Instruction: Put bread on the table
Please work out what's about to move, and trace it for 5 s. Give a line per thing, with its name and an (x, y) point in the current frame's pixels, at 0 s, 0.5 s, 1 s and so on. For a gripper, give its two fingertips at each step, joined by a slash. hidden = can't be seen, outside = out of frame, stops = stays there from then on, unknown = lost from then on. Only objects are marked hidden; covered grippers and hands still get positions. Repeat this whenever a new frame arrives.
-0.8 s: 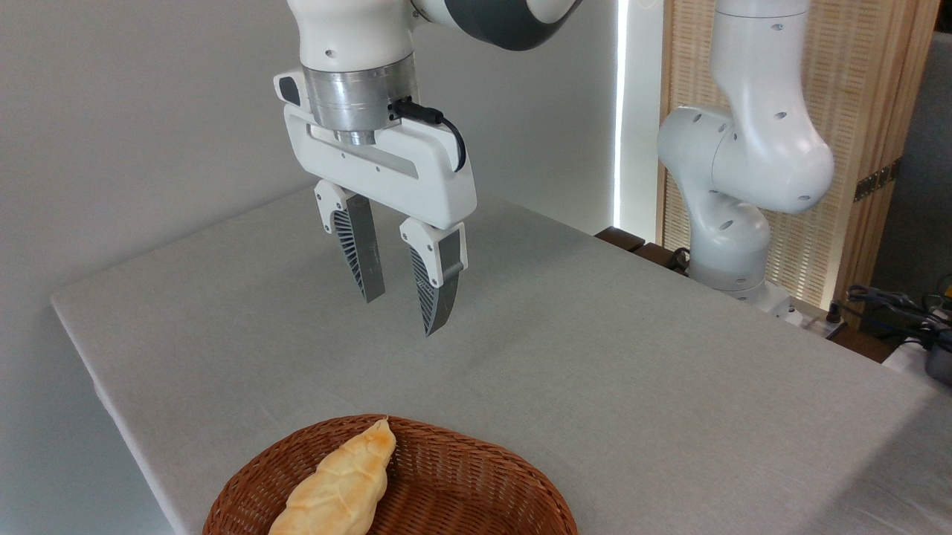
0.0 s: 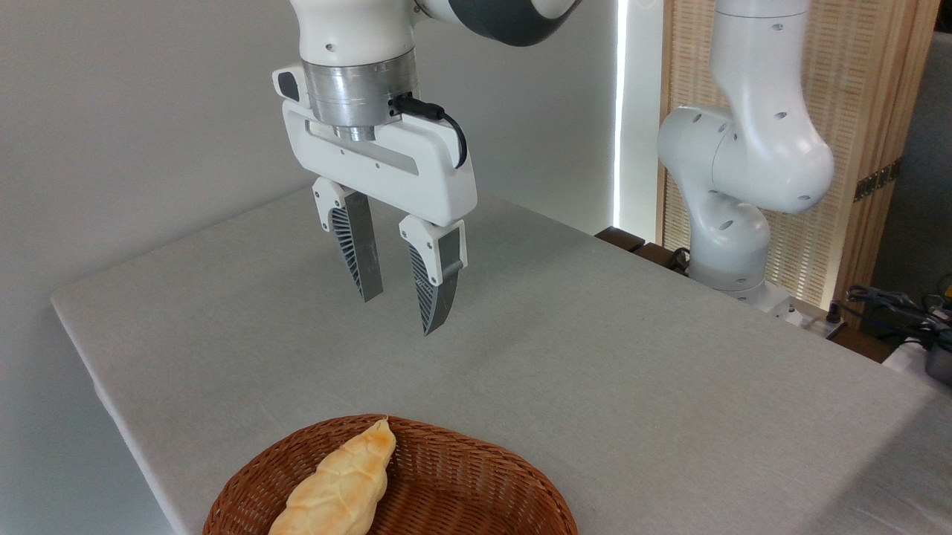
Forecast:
golden braided bread: (335, 495) (335, 495) (335, 495) (335, 495) (334, 495) (331, 497) (334, 477) (348, 425) (361, 373) (425, 351) (479, 379)
robot gripper: (372, 299)/(427, 334) (359, 304)/(414, 340) (340, 325)/(396, 363) (301, 415)/(366, 453) (297, 489)/(366, 526) (292, 495)/(358, 532) (299, 477)/(358, 510) (326, 422)/(366, 447) (353, 367)/(375, 385) (412, 346)/(434, 363) (405, 337)/(448, 372)

